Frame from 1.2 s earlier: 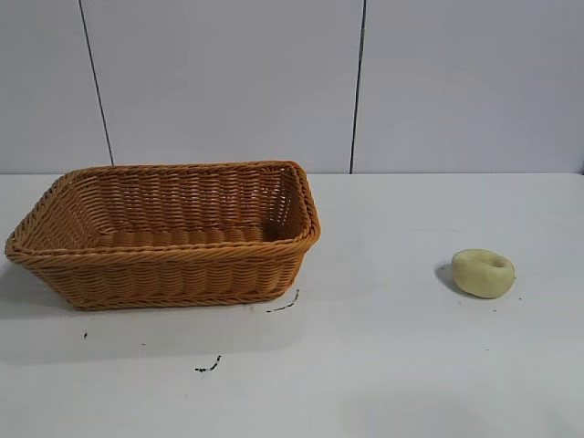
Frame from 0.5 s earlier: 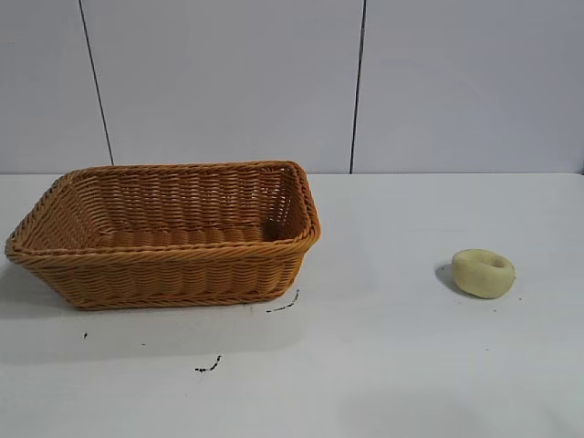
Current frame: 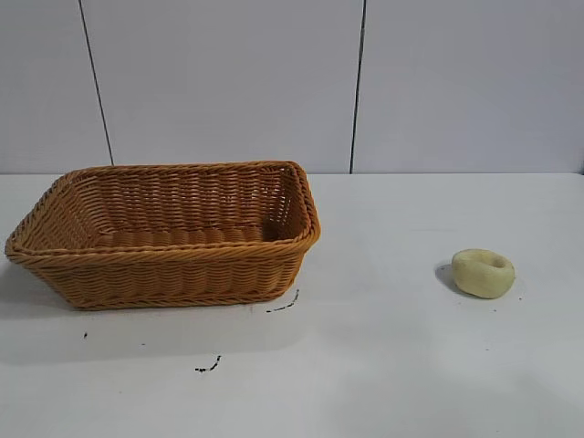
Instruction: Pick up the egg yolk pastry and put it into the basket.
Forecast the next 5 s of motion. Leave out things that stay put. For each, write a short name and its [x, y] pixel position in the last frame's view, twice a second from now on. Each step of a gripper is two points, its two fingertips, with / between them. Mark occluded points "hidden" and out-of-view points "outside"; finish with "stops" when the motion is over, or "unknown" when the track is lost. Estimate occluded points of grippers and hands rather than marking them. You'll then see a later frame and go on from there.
pale yellow egg yolk pastry: [483, 273] [483, 273] [483, 273] [483, 273] [484, 273] [486, 273] [464, 194] [430, 103] [260, 137] [190, 229] [188, 239]
robot's right gripper: outside [563, 172]/outside [483, 193]/[539, 192] [461, 239]/[515, 236] [450, 284]/[502, 281] [472, 277]/[483, 276] [466, 146]/[477, 146] [347, 103]/[357, 102] [190, 172]/[200, 170] [167, 230]/[190, 225] [175, 143]/[226, 134]

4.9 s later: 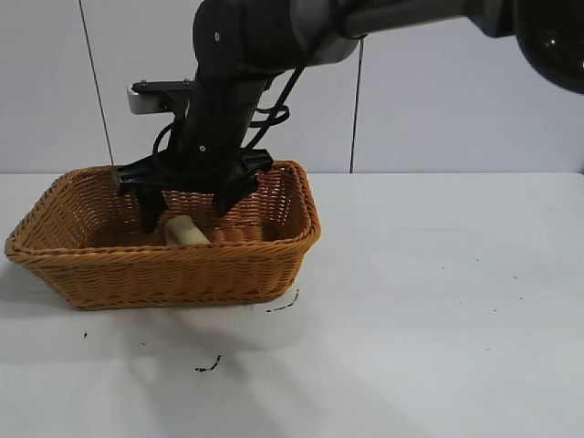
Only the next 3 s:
robot's right gripper: [164, 175]/[216, 165] [287, 114]/[333, 109] [435, 119]/[483, 117] [499, 130]/[554, 129] outside outside outside

